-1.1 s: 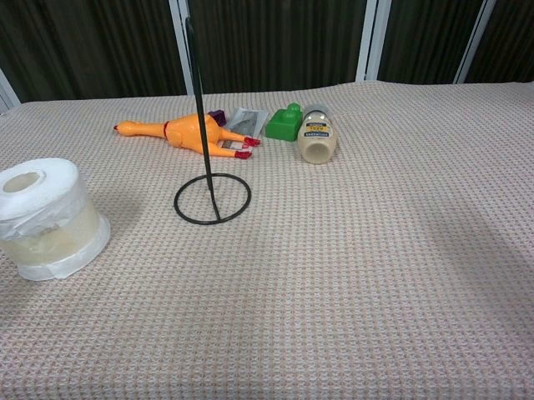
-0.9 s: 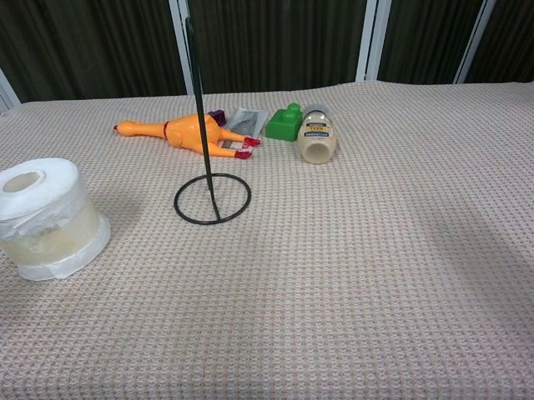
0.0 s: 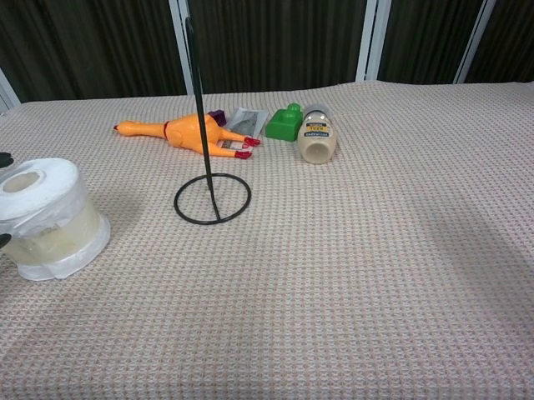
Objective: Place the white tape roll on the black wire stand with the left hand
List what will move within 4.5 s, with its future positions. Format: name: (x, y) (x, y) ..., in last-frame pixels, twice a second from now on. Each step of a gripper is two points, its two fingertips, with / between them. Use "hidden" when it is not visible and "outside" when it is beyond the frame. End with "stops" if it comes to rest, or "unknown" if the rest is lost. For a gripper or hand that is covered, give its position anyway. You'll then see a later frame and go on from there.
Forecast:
white tape roll: (49, 219) (57, 210) (38, 129) (7, 17) hidden (196, 2) (199, 6) (192, 19) (194, 56) (194, 151)
left gripper: (12, 159)/(10, 238) (40, 152)/(47, 217) (49, 152)/(48, 202) outside outside outside outside outside (162, 5)/(175, 19) (81, 20)/(90, 70)

